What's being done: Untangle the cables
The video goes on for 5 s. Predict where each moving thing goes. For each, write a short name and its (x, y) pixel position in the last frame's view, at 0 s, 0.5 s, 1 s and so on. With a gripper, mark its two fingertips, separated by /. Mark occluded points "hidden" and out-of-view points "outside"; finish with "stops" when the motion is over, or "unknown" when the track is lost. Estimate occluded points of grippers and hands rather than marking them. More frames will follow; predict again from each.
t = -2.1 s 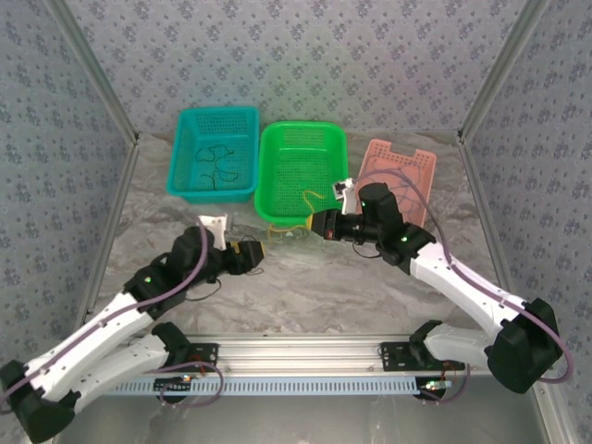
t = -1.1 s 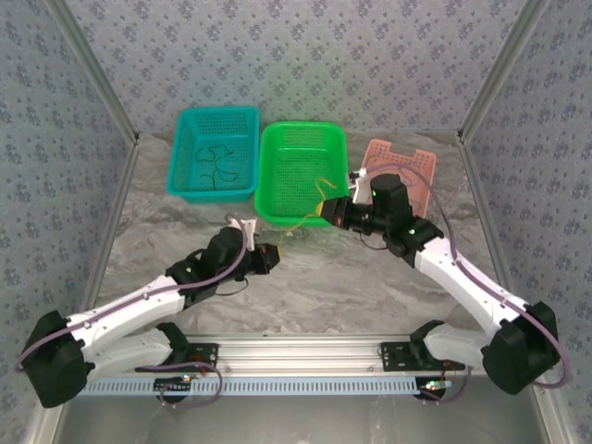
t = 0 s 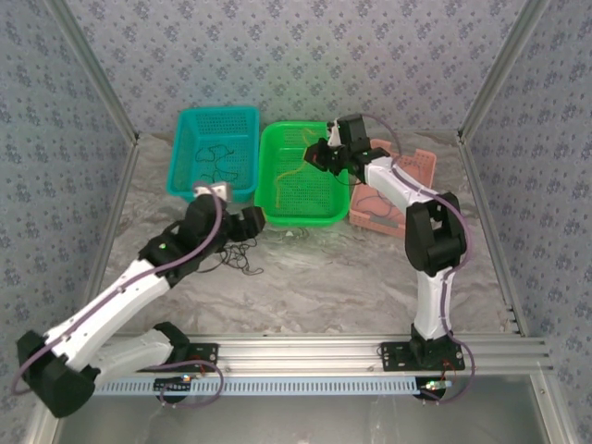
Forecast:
black cable: (240, 252) (240, 252) (240, 252) (240, 252) (235, 250) (226, 240) (217, 231) (243, 233) (259, 244) (269, 263) (275, 269)
black cable: (243, 261) (243, 261) (243, 261) (243, 261) (241, 260) (301, 256) (360, 252) (359, 259) stops
robot's left gripper: (233, 218)/(259, 213) (212, 241)/(238, 233) (200, 262)/(220, 248) (213, 255)/(225, 246) (220, 250)/(220, 250) (204, 235)/(204, 235) (197, 222)/(197, 222) (220, 217)/(220, 217) (254, 240)/(254, 240) (264, 250)/(264, 250) (263, 249)/(263, 249)
robot's right gripper: (305, 157)/(305, 157) (311, 156)/(323, 163) (307, 174)/(318, 176) (259, 275)/(273, 271) (249, 267)/(258, 263) (300, 263)/(301, 263) (372, 247)/(373, 247) (342, 247)/(358, 247) (281, 236)/(295, 231) (276, 264)/(287, 259) (280, 270)/(280, 270)

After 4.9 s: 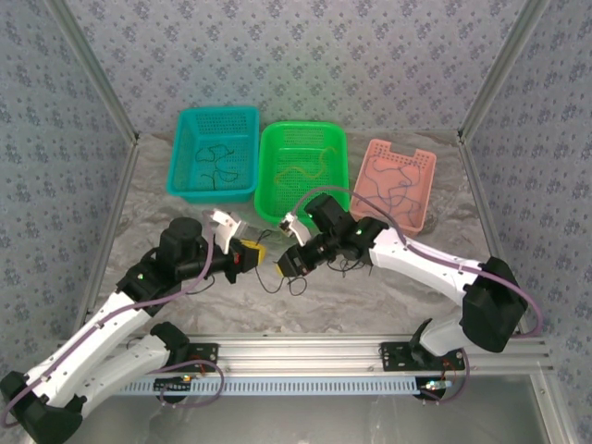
black cable: (275, 274) (277, 251) (271, 252) (265, 244) (260, 209) (215, 158) (224, 128) (207, 130) (207, 140) (213, 151) (215, 155)
robot's left gripper: (264, 250)/(264, 250) (232, 234)/(232, 234) (210, 224)/(210, 224) (200, 224)/(200, 224) (199, 163)/(199, 163) (186, 110)/(186, 110) (175, 89)/(175, 89) (160, 78)/(160, 78) (161, 73)/(161, 72) (179, 148)/(198, 130) (179, 167)/(196, 151)
robot's right gripper: (277, 271)/(280, 270) (338, 236)/(338, 237) (367, 258)/(368, 259) (369, 260)/(370, 261) (331, 255)/(342, 263) (359, 233)/(379, 243) (369, 237)/(389, 246) (364, 238)/(384, 247) (365, 240)/(384, 249) stops

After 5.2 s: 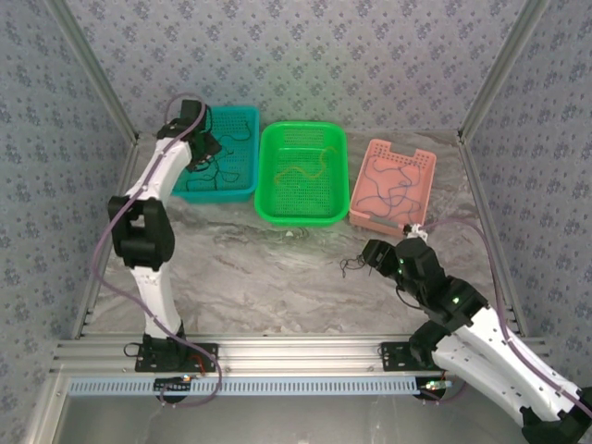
black cable: (215, 155) (211, 173) (209, 189) stops
black cable: (356, 263) (356, 263) (356, 263) (356, 263) (356, 262) (356, 260) (349, 256) (334, 250) (321, 262) (313, 267) (306, 267)
black cable: (216, 165) (214, 182) (211, 197) stops
teal basket: (215, 154) (210, 174) (208, 191) stops
robot's left gripper: (195, 162)/(210, 150) (200, 207)/(217, 197) (197, 225)/(220, 212) (258, 228)/(284, 225) (293, 264)/(318, 268) (323, 265)/(346, 270) (319, 260)/(319, 260) (289, 241)/(289, 241) (278, 253)/(278, 253) (278, 260)/(278, 260) (274, 267)/(274, 267)
robot's right gripper: (368, 245)/(385, 253) (377, 249)/(396, 257) (381, 252)/(397, 261) (376, 264)/(387, 269) (373, 257)/(378, 259) (375, 257)/(376, 257) (384, 252)/(384, 252) (371, 249)/(371, 249) (348, 269)/(358, 271) (349, 265)/(363, 269) (319, 280)/(330, 284)

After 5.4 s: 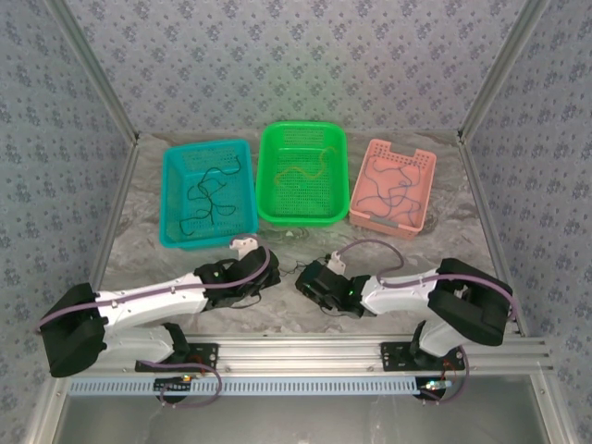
robot's left gripper: (273, 268)/(273, 268) (272, 267)/(272, 267) (262, 264)/(262, 264) (259, 264)/(259, 264) (256, 264)/(257, 264) (260, 265)/(276, 264) (302, 268)/(311, 269) (302, 279)/(311, 281) (301, 276)/(308, 277) (305, 274)/(307, 274) (301, 264)/(301, 264)
robot's right gripper: (301, 280)/(310, 286) (305, 275)/(305, 276) (352, 257)/(352, 257) (362, 263)/(362, 263) (358, 261)/(359, 262) (358, 275)/(358, 275) (358, 276)/(359, 276) (358, 275)/(359, 275) (359, 276)/(359, 276) (359, 276)/(359, 276) (364, 275)/(364, 275)

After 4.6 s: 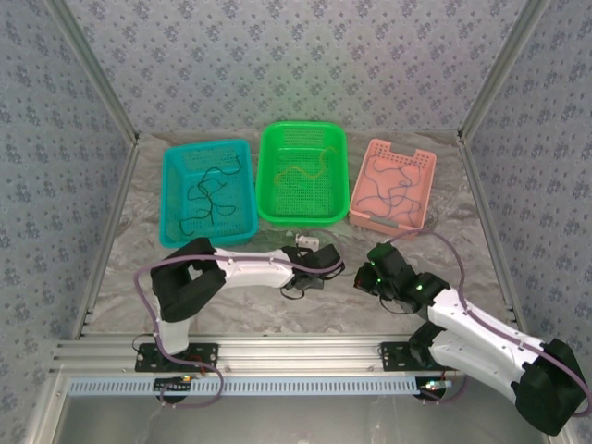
black cable: (309, 265) (309, 270) (293, 251) (276, 229) (260, 207) (252, 211) (231, 225) (222, 213) (212, 202) (206, 199) (206, 203)
robot's left gripper: (306, 273)/(306, 273) (301, 256)/(301, 256) (226, 226)/(226, 226) (155, 170)/(155, 170) (122, 143)/(122, 143) (104, 147)/(104, 147) (146, 131)/(146, 131) (147, 101)/(147, 101) (179, 113)/(179, 113) (175, 158)/(193, 146) (146, 199)/(176, 177)
robot's right gripper: (359, 276)/(359, 276) (366, 273)/(367, 274) (391, 260)/(391, 260) (395, 265)/(395, 265) (387, 272)/(387, 273) (383, 278)/(383, 278) (297, 262)/(298, 262) (236, 203)/(237, 203) (219, 208)/(220, 208) (224, 214)/(238, 212) (293, 207)/(326, 205)

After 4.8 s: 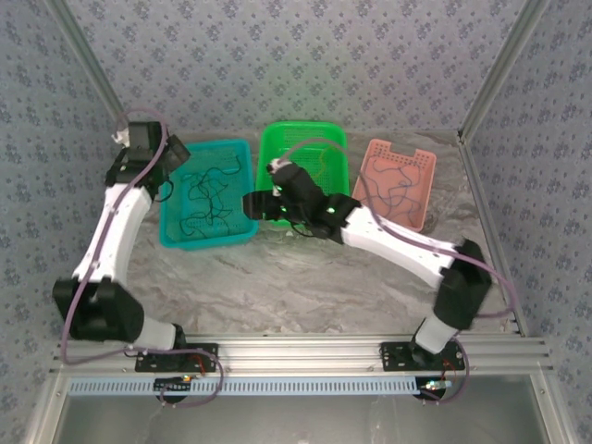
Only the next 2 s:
pink basket: (393, 188) (393, 186) (393, 185) (389, 174) (390, 171)
blue cables: (391, 192) (391, 191) (391, 190) (388, 179) (389, 176)
robot's left gripper: (147, 171)/(174, 150) (149, 233)/(180, 214) (155, 222)/(187, 214) (154, 208)/(186, 201) (155, 208)/(186, 200)
robot's right gripper: (248, 201)/(272, 198) (376, 220)/(413, 227) (412, 226)/(445, 235) (400, 212)/(432, 217) (394, 214)/(424, 215)

